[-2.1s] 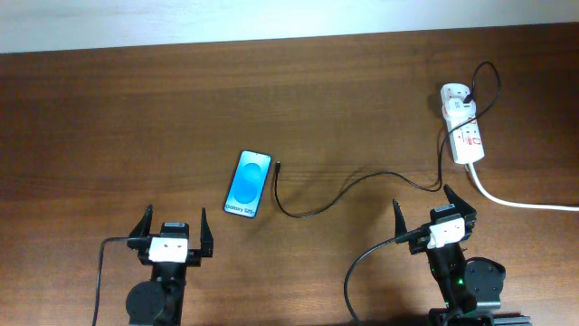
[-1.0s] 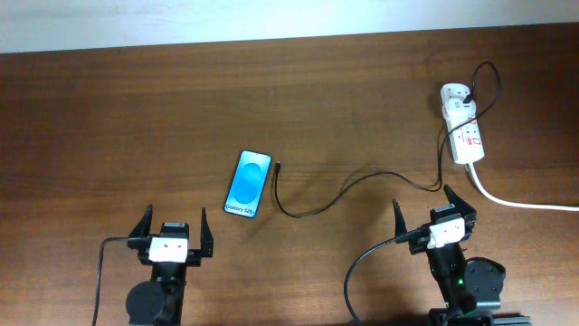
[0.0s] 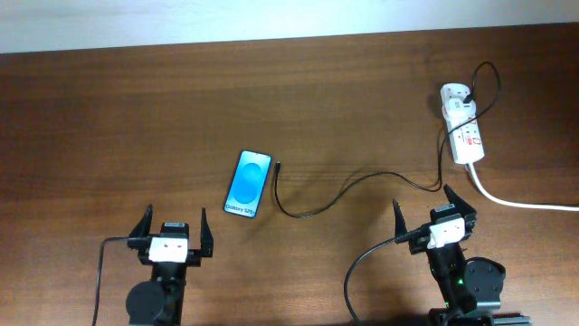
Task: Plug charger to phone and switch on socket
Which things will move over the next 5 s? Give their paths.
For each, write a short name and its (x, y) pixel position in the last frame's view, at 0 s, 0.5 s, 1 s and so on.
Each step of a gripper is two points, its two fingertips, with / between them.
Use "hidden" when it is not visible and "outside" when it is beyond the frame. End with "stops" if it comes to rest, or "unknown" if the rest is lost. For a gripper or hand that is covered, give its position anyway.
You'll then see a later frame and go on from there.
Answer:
robot's left gripper: (152, 208)/(202, 210) (152, 208)/(202, 210) (152, 208)/(202, 210) (152, 208)/(202, 210) (159, 206)/(208, 212) (161, 173)/(213, 188) (174, 137)/(222, 151) (194, 130)/(236, 138) (217, 152)/(256, 161) (227, 173)/(263, 186) (231, 177)/(266, 190)
robot's right gripper: (396, 200)/(443, 186) (396, 200)/(443, 186) (396, 200)/(443, 186) (396, 200)/(443, 186) (397, 198)/(445, 184) (404, 192)/(455, 175) (410, 182)/(462, 165) (398, 188)/(444, 170) (390, 185)/(433, 173) stops

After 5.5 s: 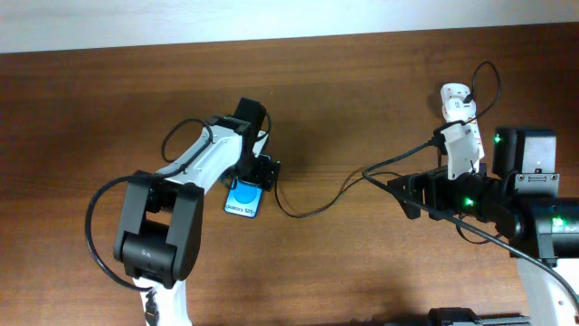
robot's left gripper: (231, 179)/(266, 187) (233, 183)/(265, 187) (232, 188)/(267, 185) (232, 187)/(267, 188) (234, 183)/(268, 185) (234, 181)/(270, 183) (234, 180)/(270, 182) (235, 177)/(271, 179) (237, 174)/(271, 176) (235, 177)/(271, 180) (235, 178)/(270, 181)

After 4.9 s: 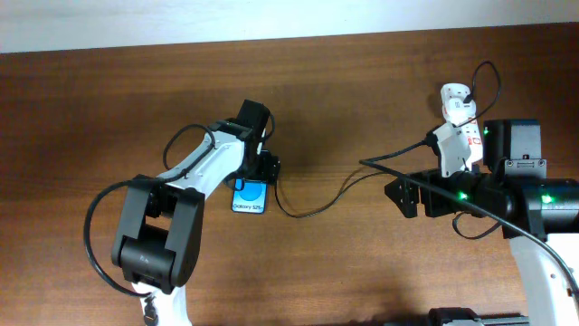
blue-screen Galaxy smartphone: (252, 181) (252, 181) (256, 162) (253, 147) (266, 137) (283, 129) stops
robot's left gripper: (235, 177)/(269, 180) (238, 178)/(266, 181) (242, 160)/(271, 163) (243, 142)/(272, 137) (253, 142)/(273, 121) (278, 136)/(288, 108) (279, 137)/(288, 107) (279, 138)/(287, 105) (279, 139)/(287, 106) (277, 140)/(286, 107) (274, 142)/(284, 109)
robot's right gripper: (387, 190)/(428, 181) (387, 190)/(428, 181) (387, 190)/(428, 181) (387, 190)/(428, 181) (387, 190)/(428, 181) (385, 190)/(425, 181) (384, 180)/(424, 183) (385, 172)/(423, 181) (385, 166)/(423, 178) (386, 162)/(422, 177) (379, 155)/(413, 174)

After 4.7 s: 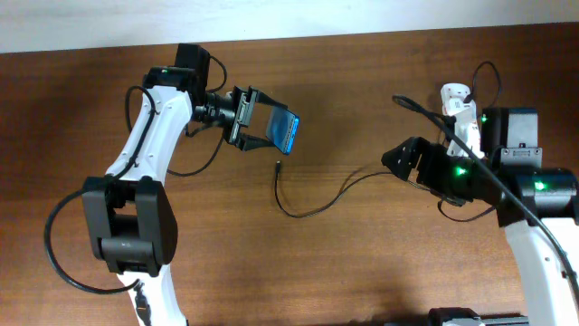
blue-screen Galaxy smartphone: (282, 130) (281, 132) (280, 134) (277, 139) (279, 140) (277, 143) (274, 147) (271, 150) (271, 150) (271, 150) (278, 149)
robot's left gripper: (276, 141)/(285, 108) (274, 142)/(284, 109) (273, 145)/(283, 113) (268, 151)/(279, 120) (272, 155)/(282, 123) (276, 156)/(285, 122) (265, 162)/(277, 131) stops
robot's right gripper: (384, 159)/(420, 177) (367, 154)/(400, 169) (337, 149)/(372, 154) (334, 147)/(371, 154) (336, 145)/(373, 153) (338, 145)/(375, 154) (317, 144)/(354, 155) (278, 146)/(308, 159) (265, 152)/(285, 160) (267, 147)/(280, 152) (276, 150)/(277, 151)

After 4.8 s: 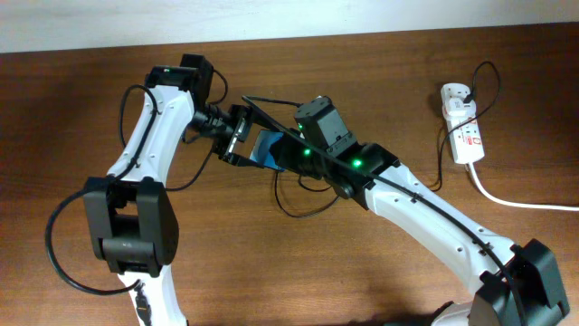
blue-screen Galaxy smartphone: (271, 150) (290, 146) (309, 142) (341, 137) (372, 131) (364, 129) (371, 106) (361, 96) (344, 90) (334, 86) (334, 86)
robot's left gripper: (265, 164)/(277, 133) (263, 166)/(276, 131) (264, 169)/(281, 127) (276, 142)/(292, 103) (278, 128)/(295, 98) (285, 120)/(297, 96) (291, 113)/(295, 92) (292, 106)/(295, 85) (301, 103)/(306, 81) (314, 93)/(323, 70) (327, 77)/(335, 57)
robot's right gripper: (272, 149)/(278, 151) (276, 150)/(277, 150) (320, 143)/(320, 143) (359, 137)/(359, 137) (381, 137)/(381, 137) (372, 140)/(372, 140) (383, 115)/(383, 115) (343, 107)/(343, 107) (339, 97)/(339, 97) stops

